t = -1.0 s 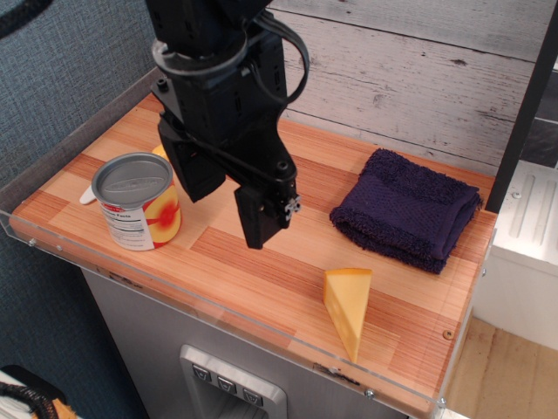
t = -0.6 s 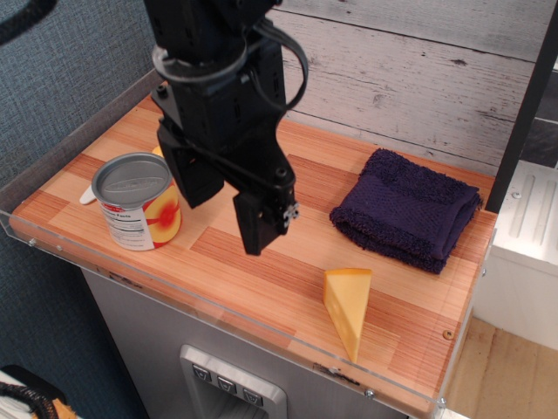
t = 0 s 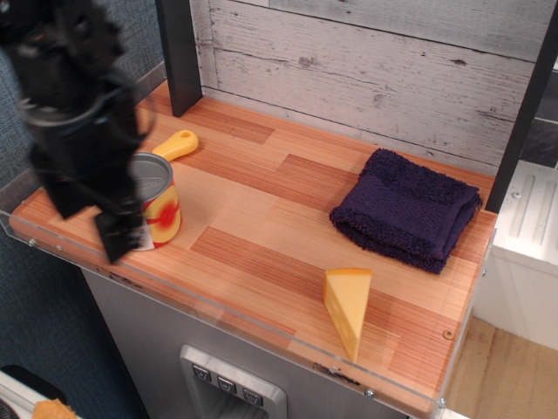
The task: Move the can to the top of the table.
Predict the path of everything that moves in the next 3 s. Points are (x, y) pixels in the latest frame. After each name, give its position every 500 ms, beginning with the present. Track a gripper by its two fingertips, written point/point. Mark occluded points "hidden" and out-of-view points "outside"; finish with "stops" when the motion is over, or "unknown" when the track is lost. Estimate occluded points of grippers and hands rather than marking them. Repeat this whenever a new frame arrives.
toy peach can: (138, 202) (143, 200) (170, 190) (197, 180) (252, 159) (292, 145) (308, 140)
black robot gripper: (75, 212)/(118, 258) (26, 219)/(63, 260) (80, 203)/(115, 239) (135, 187)/(167, 219) (198, 167)/(230, 196) (240, 158)/(272, 185) (241, 154)/(275, 182)

